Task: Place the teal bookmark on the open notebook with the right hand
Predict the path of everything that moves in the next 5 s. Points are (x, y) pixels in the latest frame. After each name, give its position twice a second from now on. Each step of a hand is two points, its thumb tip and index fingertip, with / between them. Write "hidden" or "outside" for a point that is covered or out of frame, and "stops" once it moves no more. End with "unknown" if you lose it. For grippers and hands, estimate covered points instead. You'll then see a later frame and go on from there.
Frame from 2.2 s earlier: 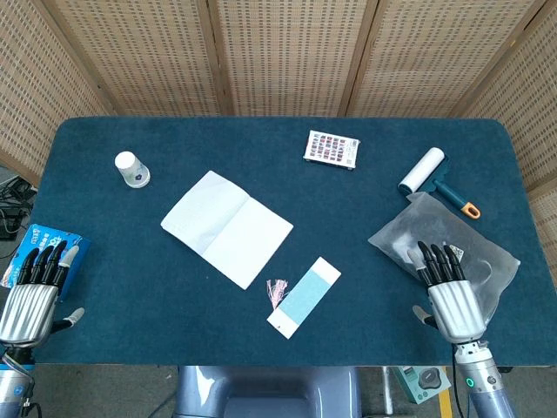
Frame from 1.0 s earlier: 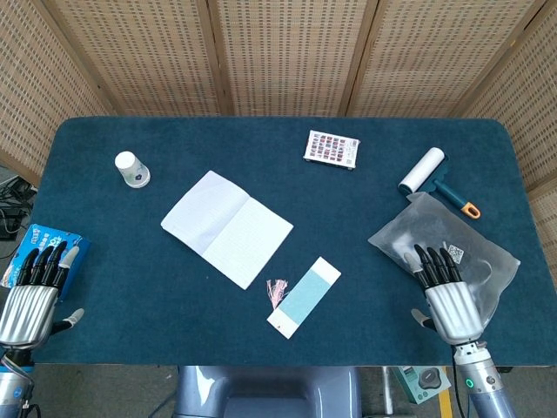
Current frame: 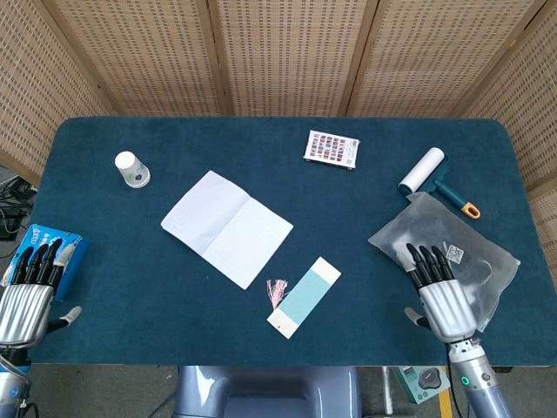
left robot hand: (79, 308)/(72, 246) (79, 307)/(72, 245) (77, 306)/(71, 242) (77, 303)/(68, 239) (77, 301)/(68, 238) stops
right robot hand: (406, 310)/(398, 253) (378, 300)/(361, 253) (339, 304)/(315, 268) (324, 301)/(295, 268) (321, 302)/(293, 270) (318, 306)/(290, 276) stops

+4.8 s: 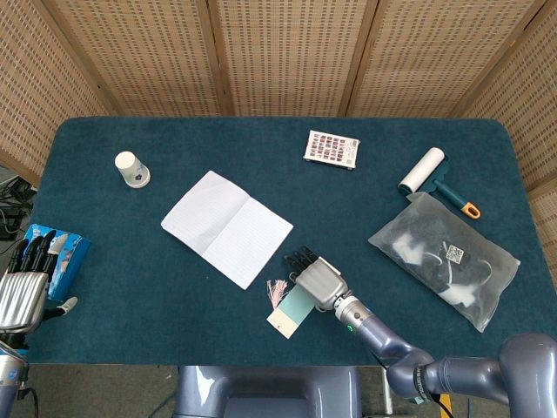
teal bookmark with pink tassel: (304, 298) (304, 299) (304, 299) (302, 287) (295, 273) (284, 259) (270, 245) (257, 239) (249, 237) (240, 235) (236, 233)
left robot hand: (75, 299)/(66, 235) (75, 299)/(66, 235) (76, 299)/(67, 235) (76, 299)/(67, 234) (76, 298)/(66, 234) (72, 294)/(62, 231) stops
right robot hand: (317, 307)/(292, 277) (317, 307)/(290, 277) (317, 307)/(290, 277) (315, 295)/(287, 265) (308, 282)/(280, 251) (297, 269)/(270, 238) (283, 253)/(256, 222) (271, 246)/(244, 216) (262, 244)/(234, 215) (253, 242)/(225, 213) (247, 241)/(219, 212)

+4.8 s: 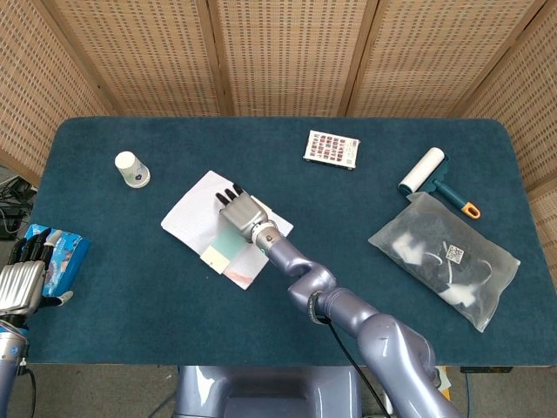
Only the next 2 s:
right robot hand: (248, 240)/(221, 212) (246, 243)/(217, 213) (245, 247)/(215, 217) (255, 253)/(227, 225) (276, 253)/(244, 211)

